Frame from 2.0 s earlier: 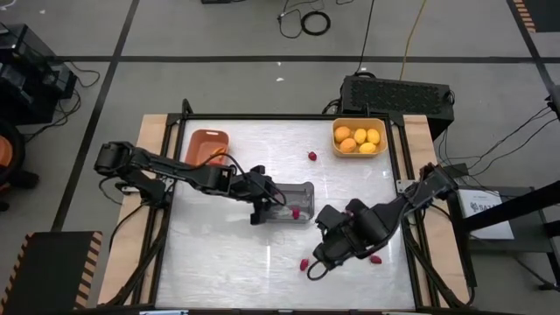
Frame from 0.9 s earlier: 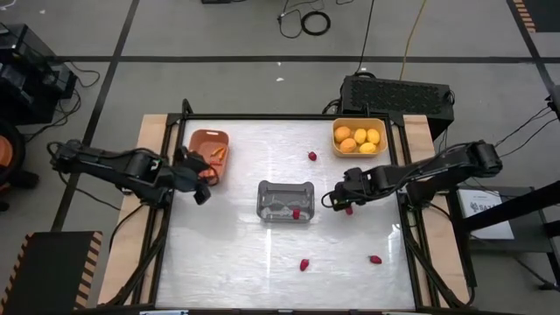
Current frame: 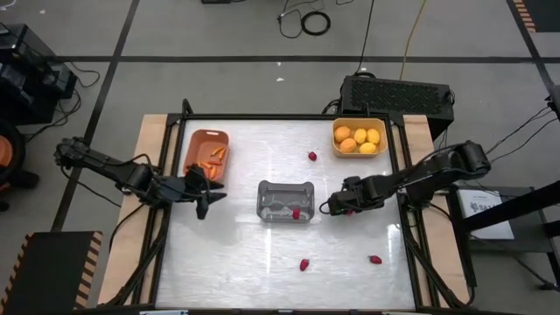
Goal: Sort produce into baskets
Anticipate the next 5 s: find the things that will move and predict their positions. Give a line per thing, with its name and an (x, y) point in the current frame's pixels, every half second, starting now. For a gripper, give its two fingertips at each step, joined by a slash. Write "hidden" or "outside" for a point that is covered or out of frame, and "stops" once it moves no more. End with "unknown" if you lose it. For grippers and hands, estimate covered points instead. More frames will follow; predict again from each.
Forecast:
red strawberry: (349, 211) (349, 213) hidden hidden hidden hidden (286, 209) stops
robot's right gripper: (342, 207)/(354, 206) (346, 210)/(353, 209) (335, 206)/(338, 206) (304, 182)/(307, 182) (285, 195)/(288, 194) (282, 192)/(288, 189) (293, 163)/(300, 161) (312, 146)/(318, 144) (307, 148)/(312, 142) (310, 157)/(317, 143) (309, 159)/(315, 147)

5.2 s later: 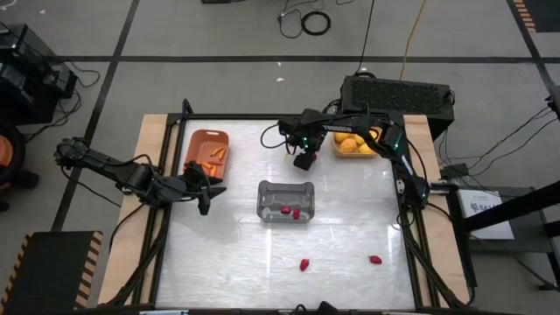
red strawberry: (312, 156) (313, 157) hidden hidden hidden hidden hidden (293, 196) (293, 196) (293, 196) hidden
robot's left gripper: (223, 181)/(226, 189) (222, 181)/(225, 189) (221, 187)/(224, 196) (219, 197)/(219, 207) (221, 199)/(220, 209) (220, 199)/(219, 209) (221, 199)/(220, 210) stops
robot's right gripper: (310, 160)/(316, 149) (314, 159)/(317, 154) (304, 155)/(306, 152) (288, 195)/(291, 191) (285, 198)/(291, 194) (283, 225)/(296, 220) (296, 261)/(310, 260) (296, 265)/(309, 264) (296, 270)/(310, 269) (294, 268)/(306, 266) (293, 268)/(300, 266)

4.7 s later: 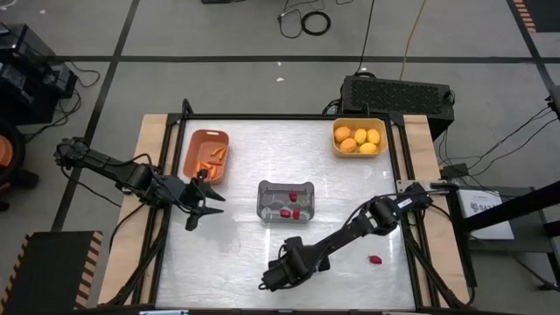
robot's left gripper: (225, 201)/(223, 211) (225, 200)/(223, 211) (225, 199)/(224, 210) (225, 199)/(224, 210) (226, 193)/(226, 204) (227, 187)/(228, 197) (245, 169)/(248, 178) (257, 177)/(260, 183) (260, 179)/(262, 185) (257, 190)/(257, 197) (238, 187)/(236, 196)
robot's right gripper: (295, 268)/(304, 266) (287, 260)/(294, 257) (282, 208)/(288, 205) (280, 194)/(289, 188) (286, 214)/(297, 203) (328, 239)/(339, 227) (361, 260)/(372, 248) (376, 264)/(382, 250) (374, 268)/(378, 259) (368, 255)/(370, 251) (317, 228)/(319, 226)

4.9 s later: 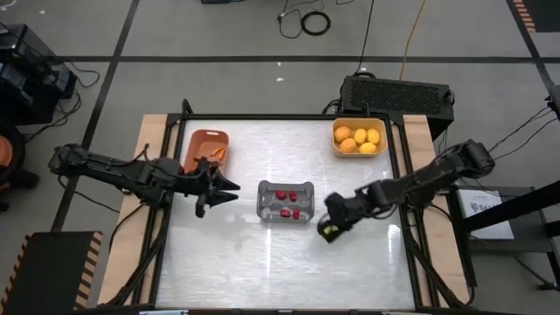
robot's left gripper: (241, 188)/(239, 197) (233, 184)/(232, 193) (233, 185)/(232, 194) (233, 181)/(233, 190) (223, 169)/(221, 178) (198, 152)/(197, 160) (187, 150)/(186, 158) (207, 162)/(207, 169) (215, 172)/(214, 178) (218, 175)/(218, 183) (219, 179)/(218, 186)
robot's right gripper: (330, 234)/(333, 232) (298, 201)/(301, 200) (296, 192)/(302, 189) (285, 183)/(290, 178) (292, 163)/(296, 154) (318, 160)/(322, 150) (331, 176)/(332, 169) (347, 178)/(346, 172) (351, 183)/(351, 177) (350, 183)/(351, 176) (350, 178)/(350, 178)

